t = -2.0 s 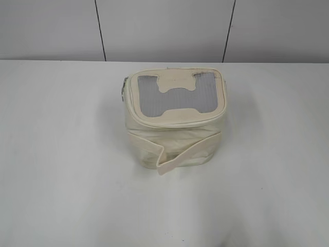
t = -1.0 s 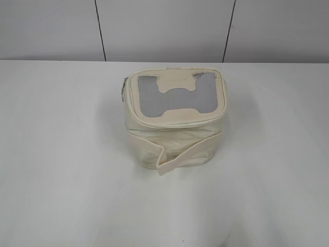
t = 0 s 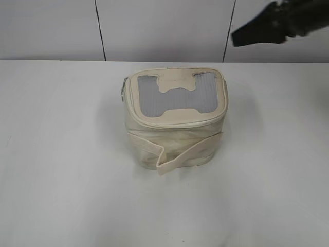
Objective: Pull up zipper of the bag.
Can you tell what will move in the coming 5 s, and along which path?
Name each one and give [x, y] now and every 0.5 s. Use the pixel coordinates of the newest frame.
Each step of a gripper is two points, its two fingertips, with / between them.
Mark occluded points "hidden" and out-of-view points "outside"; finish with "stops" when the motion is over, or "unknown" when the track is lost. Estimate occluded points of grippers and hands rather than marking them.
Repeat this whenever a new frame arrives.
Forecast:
robot's left gripper: outside outside outside [22, 59]/[32, 59] [83, 72]/[91, 79] [119, 87]/[127, 103] [121, 84]/[127, 94] [119, 86]/[124, 95] [122, 88]/[127, 99] [123, 80]/[130, 90] [129, 88]/[131, 90]
robot's right gripper: [235, 41]/[246, 37] [152, 58]/[159, 54] [150, 70]/[156, 66] [153, 69]/[154, 69] stops

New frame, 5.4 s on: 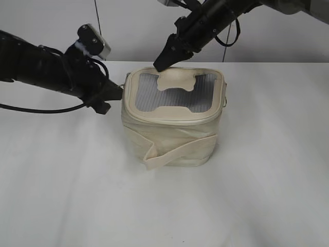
metal ring zipper pull: [120, 88] [122, 103] [156, 140] [162, 140] [159, 141] [159, 141] [159, 140] [159, 140] [158, 140] stops
robot's left gripper: [124, 95]/[124, 95] [107, 113]/[107, 113] [165, 157]/[165, 158] [150, 132]/[166, 152] [128, 33]/[140, 39] [180, 52]/[188, 58] [184, 73]/[187, 76] [185, 75]/[185, 76] stops
robot's right gripper: [155, 69]/[156, 69] [155, 69]/[155, 69] [154, 69]/[154, 69] [174, 56]/[183, 56] [234, 56]/[241, 59] [233, 90]/[243, 87] [229, 104]/[239, 100] [223, 102]/[232, 98] [210, 103]/[220, 98] [207, 97]/[208, 97] [225, 116]/[225, 116]

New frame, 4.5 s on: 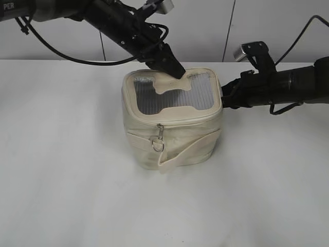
metal ring zipper pull: hidden hidden hidden [168, 133] [175, 137] stops
robot's left gripper: [183, 75]/[183, 76] [183, 75]/[184, 75] [184, 74]/[185, 74] [189, 75]/[190, 76] [185, 67]/[194, 69] [153, 29]/[163, 31] [56, 48]/[70, 53] outside stops
robot's right gripper: [208, 98]/[208, 98] [226, 116]/[226, 116] [209, 151]/[209, 151] [160, 148]/[161, 147] [170, 169]/[181, 162] [238, 153]/[256, 147] [324, 201]/outside outside stops

